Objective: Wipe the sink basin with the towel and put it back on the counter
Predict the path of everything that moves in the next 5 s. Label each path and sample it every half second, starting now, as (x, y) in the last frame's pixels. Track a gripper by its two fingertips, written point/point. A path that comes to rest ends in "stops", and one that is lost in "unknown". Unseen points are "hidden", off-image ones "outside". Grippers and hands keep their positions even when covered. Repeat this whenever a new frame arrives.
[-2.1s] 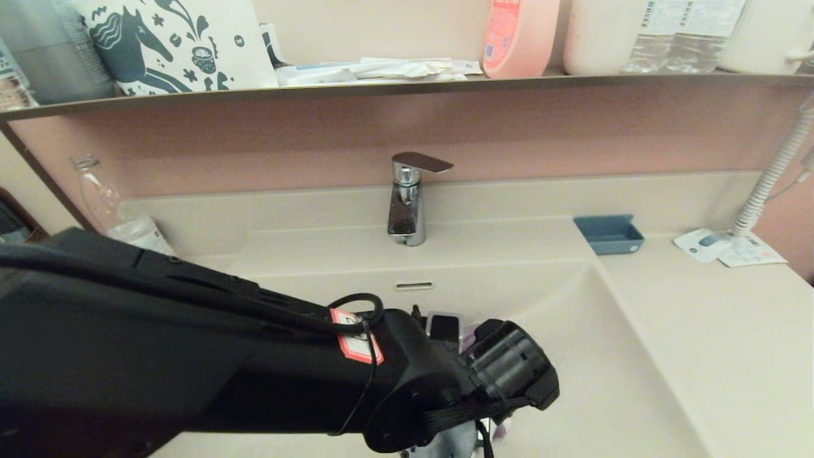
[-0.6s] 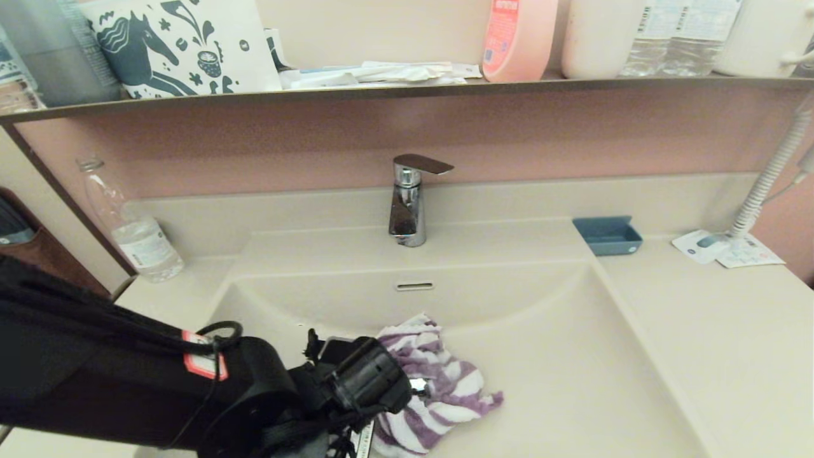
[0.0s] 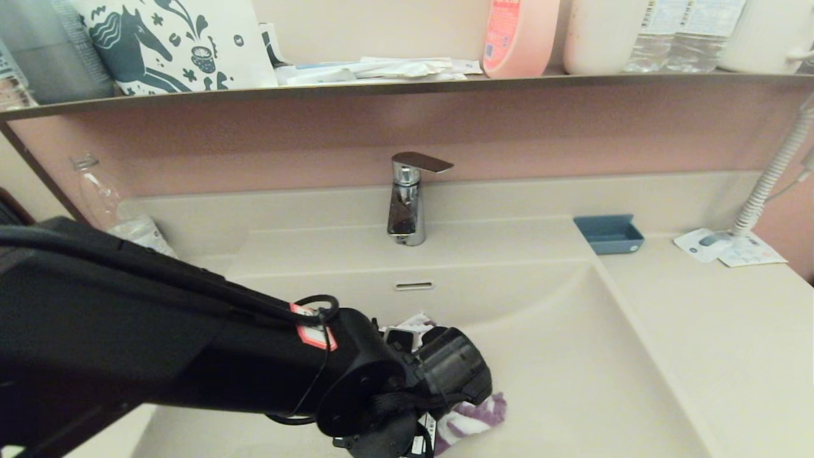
purple and white striped towel: (429, 388) (429, 384) (422, 385) (425, 392) (411, 389) (350, 380) (311, 351) (305, 339) (303, 316) (311, 315) (324, 324)
robot's left gripper: (387, 423)/(389, 424) (429, 411)/(431, 412) (440, 406)/(442, 406) (382, 427)/(384, 428) (314, 405)/(316, 405) (242, 341)/(245, 341) (220, 290)/(222, 290) (220, 267)/(223, 266) (232, 226)/(234, 225) (268, 226)/(270, 226) (316, 255)/(318, 255)

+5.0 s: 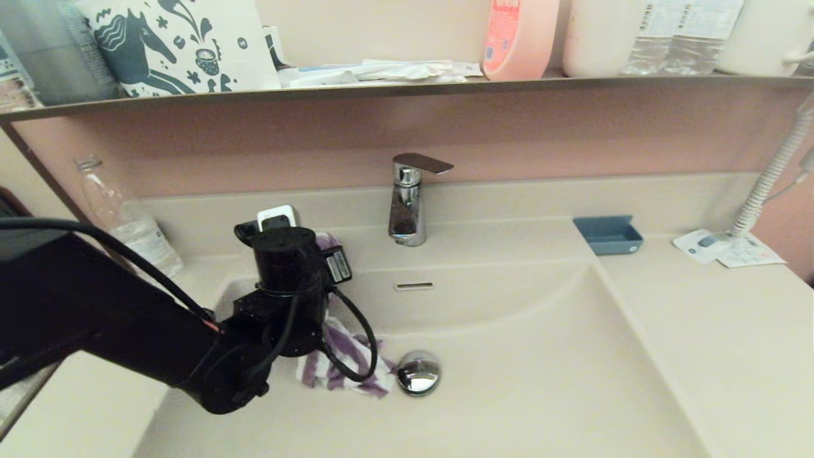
purple and white striped towel: (324, 324) (340, 330) (351, 329) (362, 327) (376, 326) (408, 325) (436, 313) (444, 308) (451, 301) (462, 297) (476, 295)
robot's left gripper: (316, 255)/(318, 255) (361, 272)/(362, 272) (346, 276)/(348, 276) (339, 260)/(341, 259) (382, 279)/(385, 279) (452, 270)/(454, 270) (485, 251)/(487, 251) (479, 239)/(480, 239) (482, 217)/(484, 217) (490, 206)/(492, 206) (513, 217)/(515, 218)

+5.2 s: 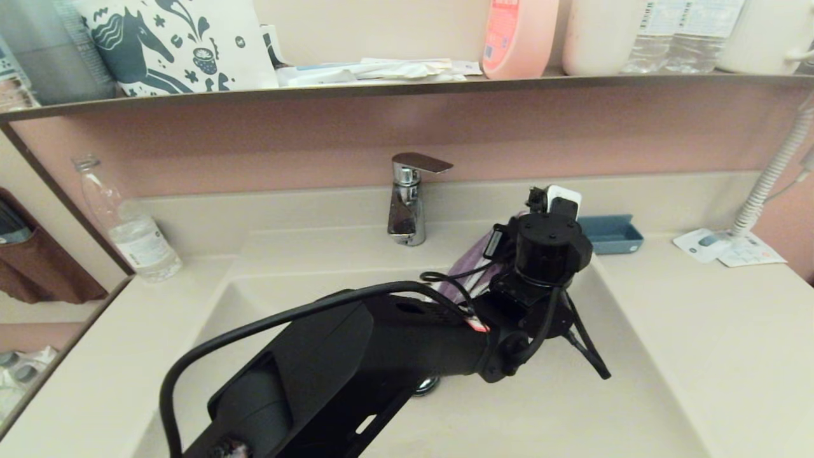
purple and white striped towel: (481, 294) (495, 303) (530, 305) (555, 329) (564, 364) (577, 379) (560, 361) (529, 331) (512, 321) (499, 316) (496, 313)
robot's left gripper: (518, 222)/(520, 223) (523, 196)/(525, 196) (553, 171)/(556, 171) (600, 192)/(603, 193) (600, 259)/(603, 260) (605, 297)/(609, 298) (585, 312)/(588, 313) (520, 248)/(523, 249) (503, 238)/(506, 239) (491, 232)/(494, 232) (487, 236)/(490, 237)
robot's right gripper: outside outside outside outside outside outside outside outside outside (716, 411)/(728, 378) (600, 376)/(630, 326)

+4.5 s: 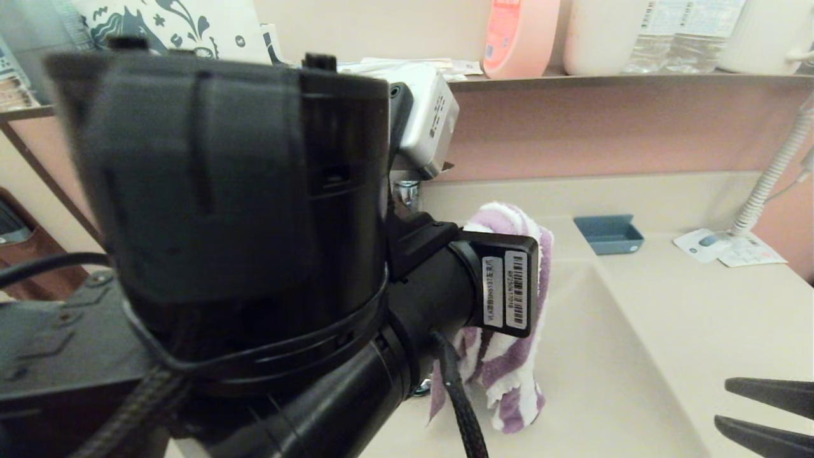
purple and white striped towel: (499, 316) (495, 312) (489, 312) (476, 316) (461, 309) (460, 314) (449, 318) (456, 346) (465, 377) (475, 395) (497, 387)
robot's left gripper: (491, 232)/(495, 232) (486, 235)/(490, 236) (480, 216)/(483, 216) (464, 235)/(467, 235) (444, 219)/(448, 219) (430, 237)/(433, 237) (409, 252)/(417, 253) (354, 276)/(427, 290) (274, 334)/(366, 385) (245, 362)/(319, 411) (197, 355)/(199, 355)
robot's right gripper: (708, 412)/(721, 376) (592, 372)/(623, 323) (511, 380)/(554, 321) (476, 360)/(524, 300) (458, 349)/(496, 302) (472, 324)/(473, 322) (473, 326)/(475, 324) (480, 334)/(482, 332) (497, 327)/(498, 325) (509, 325)/(511, 323) (549, 314)/(551, 313)

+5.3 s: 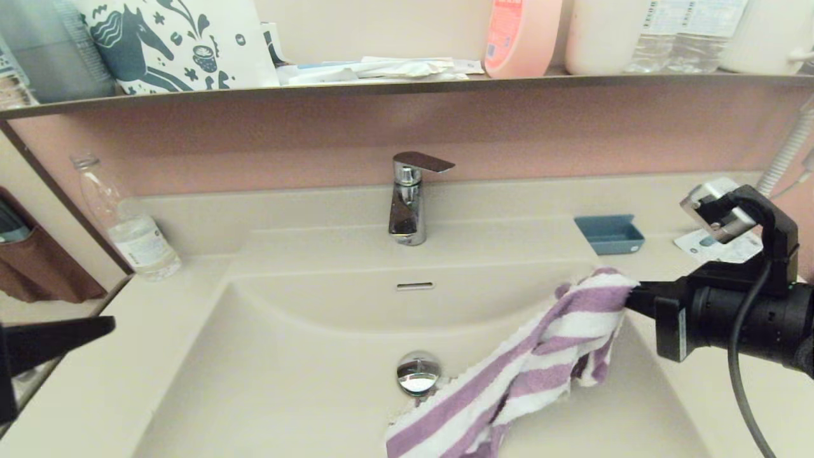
purple and white striped towel: (521, 371) (524, 366) (523, 357) (518, 341) (515, 333) (511, 332) (495, 326) (485, 341) (484, 336) (493, 328) (503, 323)
robot's left gripper: (103, 324)/(105, 324) outside outside outside outside outside stops
robot's right gripper: (594, 285)/(596, 284) (608, 269)/(609, 268) (604, 267)/(605, 266) (596, 225)/(598, 225) (591, 208)/(593, 208) (582, 207)/(584, 206) (532, 203)/(534, 203) (504, 227)/(505, 226) (509, 223)/(510, 223) (540, 219)/(541, 219) (566, 215)/(568, 215)

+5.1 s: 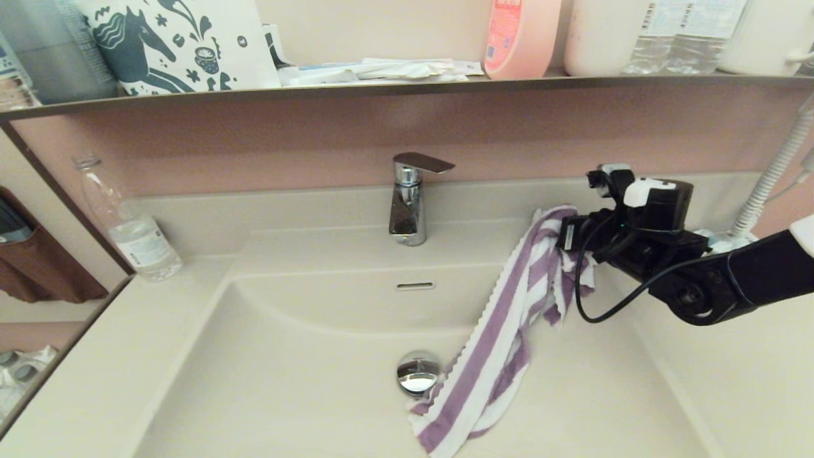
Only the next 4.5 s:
purple and white striped towel: (505, 322) (497, 331) (493, 337) (522, 329) (550, 321) (590, 309) (643, 292) (696, 275) (708, 267) (736, 297)
robot's right gripper: (562, 214)/(564, 214) (498, 222)/(500, 222) (495, 229)/(497, 229) (556, 219)/(558, 219) (618, 203)/(620, 203) (726, 200)/(729, 200) outside outside outside outside

